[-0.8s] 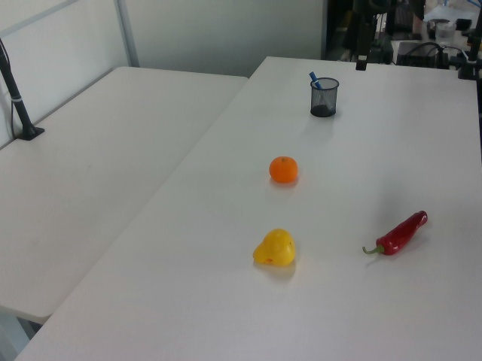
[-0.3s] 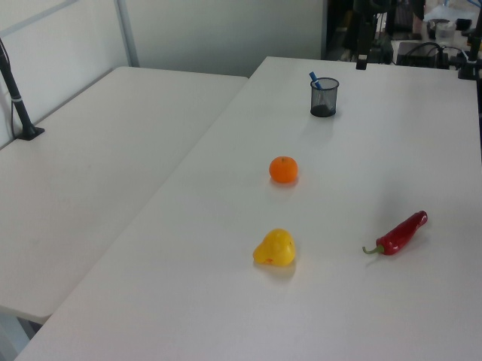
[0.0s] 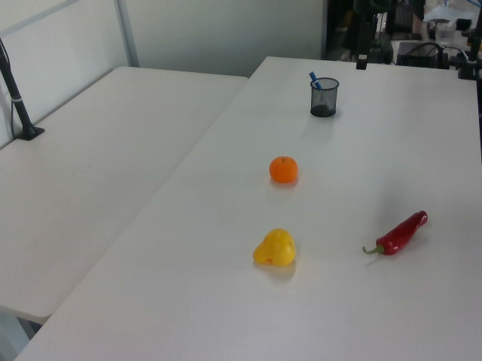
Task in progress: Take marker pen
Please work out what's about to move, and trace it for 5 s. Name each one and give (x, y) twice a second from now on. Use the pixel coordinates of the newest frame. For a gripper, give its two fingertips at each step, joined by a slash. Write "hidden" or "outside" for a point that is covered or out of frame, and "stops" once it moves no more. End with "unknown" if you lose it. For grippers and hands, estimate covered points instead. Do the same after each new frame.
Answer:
gripper: (364, 56)/(361, 69) (366, 51)/(362, 63) (367, 26)/(358, 38) (351, 22)/(339, 33) (339, 31)/(324, 41) (328, 43)/(312, 53) (320, 58)/(305, 68) (318, 68)/(306, 77) (318, 74)/(309, 80) (314, 74)/(308, 79) (312, 76)/(309, 78)

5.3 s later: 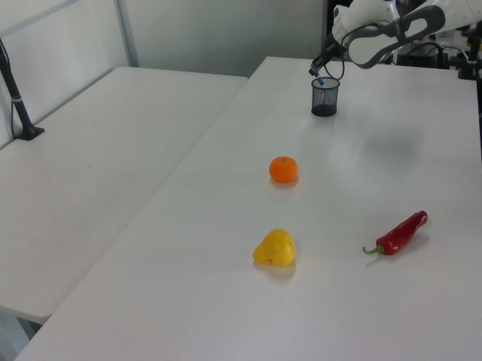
blue and white marker pen: (325, 88) (330, 59) (346, 41) (361, 59) (367, 92) (360, 126) (346, 161) (339, 179) (337, 183) stops
gripper: (314, 71)/(311, 73) (319, 38)/(316, 40) (334, 21)/(331, 23) (341, 42)/(339, 44) (343, 77)/(341, 80) (342, 123)/(340, 125) (322, 155)/(320, 158) (316, 169)/(314, 172) (318, 159)/(311, 173) (333, 110)/(324, 123) (371, 69)/(357, 81)

